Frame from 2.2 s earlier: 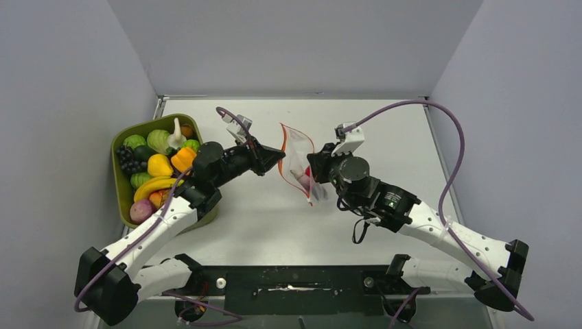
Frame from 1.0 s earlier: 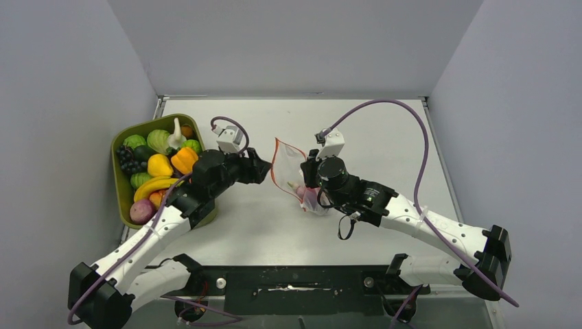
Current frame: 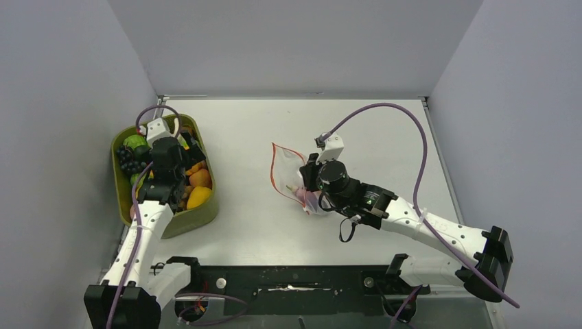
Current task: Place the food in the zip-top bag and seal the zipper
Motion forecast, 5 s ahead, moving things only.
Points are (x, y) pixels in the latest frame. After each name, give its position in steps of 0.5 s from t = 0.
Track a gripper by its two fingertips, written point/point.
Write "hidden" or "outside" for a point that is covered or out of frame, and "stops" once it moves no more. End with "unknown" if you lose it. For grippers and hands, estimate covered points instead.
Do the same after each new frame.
orange bell pepper: (185, 161) (187, 162) (188, 161) (188, 161) (189, 160) (190, 159) (206, 153) (236, 150) (261, 157) (281, 165) (285, 167)
robot's left gripper: (169, 160)/(195, 147) (168, 167)/(191, 151) (175, 164)/(193, 149) (182, 163)/(196, 152) (179, 164)/(195, 154) (177, 162)/(194, 153) (192, 154)/(210, 149) (233, 151)/(243, 150) (258, 153)/(266, 156) (274, 164)/(284, 163) (277, 168)/(288, 165)

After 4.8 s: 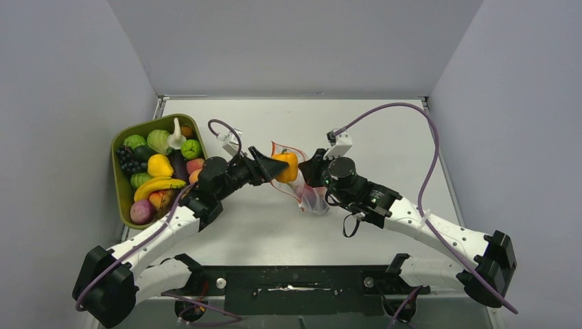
orange bell pepper: (285, 166) (286, 169) (285, 170) (289, 180) (300, 177) (300, 177) (303, 176) (309, 177) stops
red toy fruit: (314, 188) (314, 188) (314, 188) (315, 188) (316, 189) (316, 189) (318, 190) (323, 192) stops
purple toy eggplant: (309, 198) (309, 198) (308, 198) (308, 199) (308, 199) (309, 199) (311, 200) (316, 203) stops
robot's left gripper: (277, 166)/(287, 163) (278, 169)/(290, 168) (276, 168)/(290, 169) (272, 165)/(288, 165) (270, 165)/(289, 166) (255, 164)/(274, 166) (271, 172)/(272, 172) (288, 158)/(289, 158) (274, 166)/(288, 168) (230, 148)/(256, 148) (171, 162)/(200, 147)
robot's right gripper: (300, 165)/(302, 165) (298, 165)/(300, 165) (298, 166)/(300, 166) (298, 166)/(300, 165) (298, 165)/(300, 165) (299, 165)/(301, 165) (303, 164)/(305, 163) (325, 146)/(327, 146) (311, 164)/(313, 164) stops

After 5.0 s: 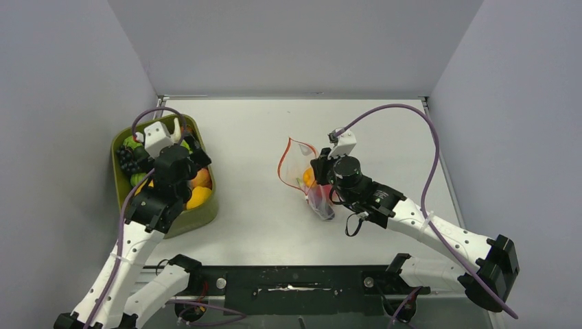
yellow banana bunch: (156, 188) (156, 188) (156, 188) (156, 188) (156, 188) (156, 188) (157, 188) (158, 178) (166, 164) (199, 148) (227, 144)
robot's left gripper: (170, 163)/(199, 148) (159, 176)/(184, 154) (150, 189)/(166, 163) (151, 191)/(161, 167) (158, 198)/(164, 180) (161, 190)/(163, 181) (158, 190)/(160, 181) (159, 177)/(164, 170) (170, 165)/(178, 161) (199, 153)/(207, 152) (223, 150)/(229, 150)
robot's right gripper: (313, 161)/(315, 161) (313, 161)/(315, 161) (313, 164)/(315, 163) (311, 165)/(313, 165) (309, 167)/(311, 167) (311, 168)/(314, 168) (310, 170)/(312, 169) (310, 170)/(312, 170) (304, 169)/(306, 169) (305, 163)/(307, 163) (302, 161)/(304, 161)

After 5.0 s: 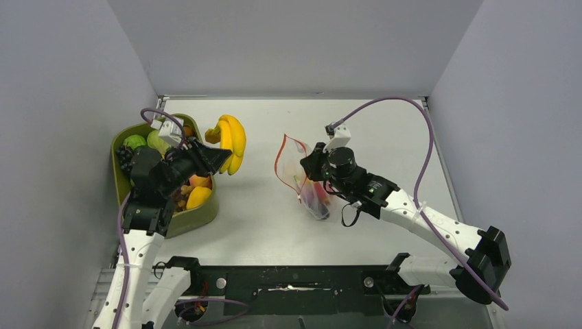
clear zip-top bag with orange zipper: (302, 175) (301, 172) (301, 172) (301, 173) (301, 173) (299, 174) (295, 176) (293, 178) stops
orange bell pepper: (311, 173) (309, 172) (308, 171) (307, 171) (306, 171) (306, 171) (305, 171) (303, 173) hidden hidden (276, 186)
yellow banana bunch: (228, 144) (252, 148) (267, 151) (276, 152) (277, 153) (276, 160) (278, 166) (282, 168) (291, 177) stops
red toy fruit: (322, 193) (319, 188) (319, 189) (318, 189) (317, 189) (315, 189) (313, 189) (312, 189) (315, 189) (314, 189) (304, 192)
purple toy eggplant: (316, 204) (313, 202) (312, 202) (312, 202) (311, 202) (309, 202) (305, 203) (302, 203) (309, 204) (308, 205) (296, 206)
robot's left gripper: (224, 150)/(230, 150) (244, 153)/(247, 153) (258, 154)/(259, 153) (272, 159)/(271, 157) (268, 160)/(268, 158) (270, 162)/(269, 159) (271, 169)/(271, 165) (272, 168)/(275, 164) (263, 160)/(271, 155) (255, 184)/(266, 181) (263, 180)/(265, 180)

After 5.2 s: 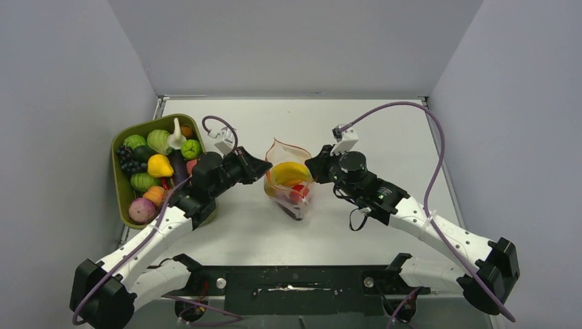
brown longan bunch on twigs: hidden hidden (178, 198) hidden hidden hidden hidden hidden hidden (178, 193) (177, 180)
robot's left gripper: (270, 163)/(272, 163) (277, 160)/(279, 160) (276, 156)/(284, 156) (252, 150)/(272, 150) (200, 156)/(222, 149) (176, 176)/(194, 166) (170, 187)/(184, 178) (161, 187)/(174, 178) (166, 189)/(179, 181) (172, 187)/(174, 185) (168, 171)/(170, 170)
robot's right gripper: (306, 162)/(308, 162) (312, 163)/(314, 163) (317, 168)/(319, 168) (317, 168)/(319, 168) (314, 169)/(316, 169) (315, 169)/(317, 168) stops

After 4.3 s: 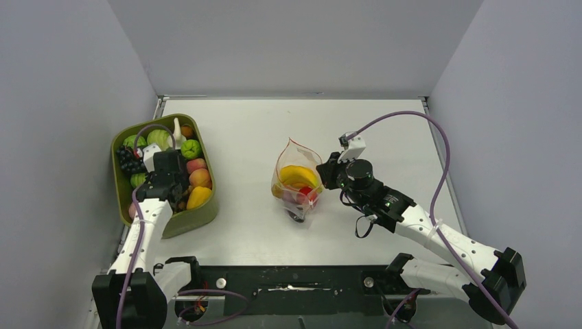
orange bell pepper: (282, 189) (282, 189) (282, 190) (281, 191) (280, 193) (283, 195) (287, 195) (291, 197) stops
brown longan bunch on twigs: (178, 198) (178, 185) (177, 172) (181, 154) (210, 150) (239, 149) (262, 153) (265, 170) (270, 183) (273, 189) (278, 193)
red toy fruit: (307, 195) (307, 195) (307, 195) (307, 195) (306, 195) (308, 192) (311, 186) stops
purple toy eggplant: (294, 208) (294, 208) (294, 208) (294, 209) (296, 209) (299, 207) (305, 202) stops
robot's left gripper: (170, 189)/(176, 185) (170, 176)/(172, 175) (166, 161)/(168, 160) (172, 136)/(174, 135) (203, 127)/(204, 126) (240, 128)/(241, 127) (262, 127)/(262, 126) (268, 152)/(269, 153) (280, 167)/(281, 169) (287, 171)/(288, 173) (296, 181)/(297, 184)
robot's right gripper: (318, 167)/(320, 166) (318, 167)/(320, 166) (318, 167)/(320, 167) (313, 167)/(315, 167) (310, 165)/(312, 165) (304, 158)/(306, 158) (297, 150)/(299, 150) (293, 156)/(294, 156) (290, 159)/(292, 159) (288, 161)/(290, 161) (288, 164)/(290, 164)

